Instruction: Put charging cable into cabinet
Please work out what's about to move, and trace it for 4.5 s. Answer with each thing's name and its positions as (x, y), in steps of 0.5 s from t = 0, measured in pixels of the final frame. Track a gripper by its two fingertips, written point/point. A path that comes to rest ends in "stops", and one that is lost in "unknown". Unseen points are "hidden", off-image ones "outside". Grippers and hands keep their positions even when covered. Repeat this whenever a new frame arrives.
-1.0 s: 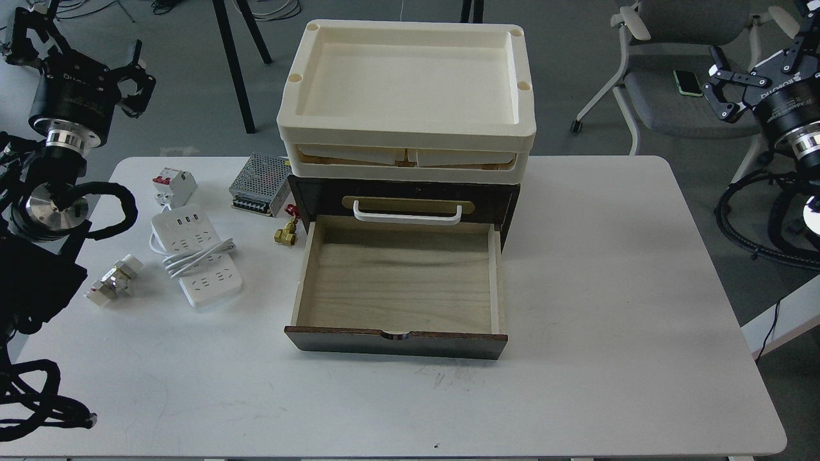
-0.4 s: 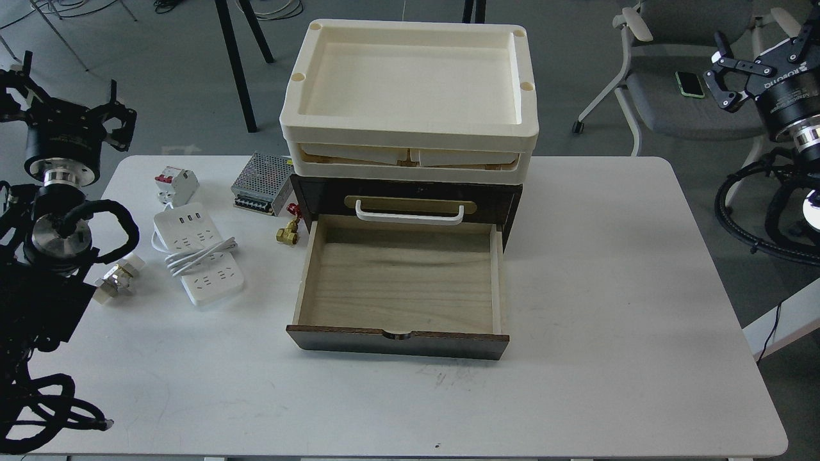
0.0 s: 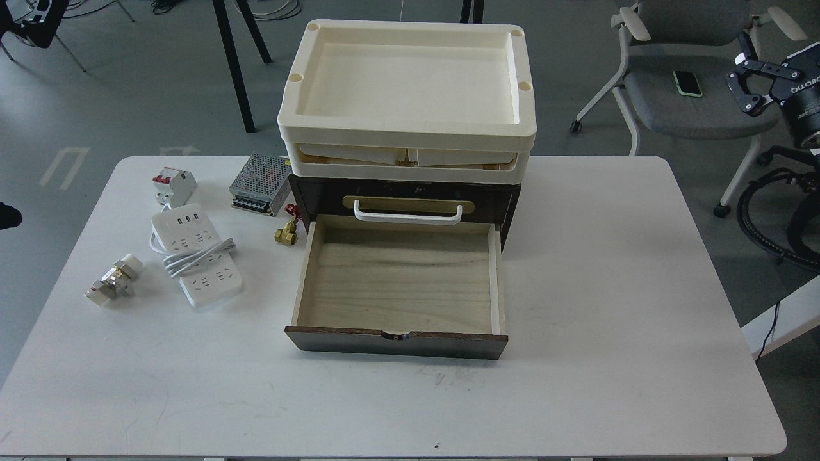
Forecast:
white power strip with coiled cable: (197, 255) (197, 255) (197, 255) (197, 255) (197, 255) (200, 255) (236, 247) (282, 239) (347, 257) (349, 273)
wooden drawer with dark front: (398, 286) (398, 286) (398, 286) (398, 286) (398, 286) (398, 286) (398, 286) (398, 286) (398, 286) (380, 309)
robot's left gripper: outside (214, 195)/(173, 175) (243, 249)/(205, 232) (234, 246)/(201, 230) (227, 252)/(205, 240) (220, 242)/(220, 242) (194, 216)/(194, 216) (271, 199)/(271, 199) (329, 220)/(329, 220) (336, 241)/(335, 241)
robot's right gripper: outside/(751, 33) outside/(773, 66) outside/(773, 73) outside/(771, 82) outside/(772, 88) outside/(772, 94) outside/(776, 99) outside/(790, 100) outside/(792, 105) outside/(791, 111)

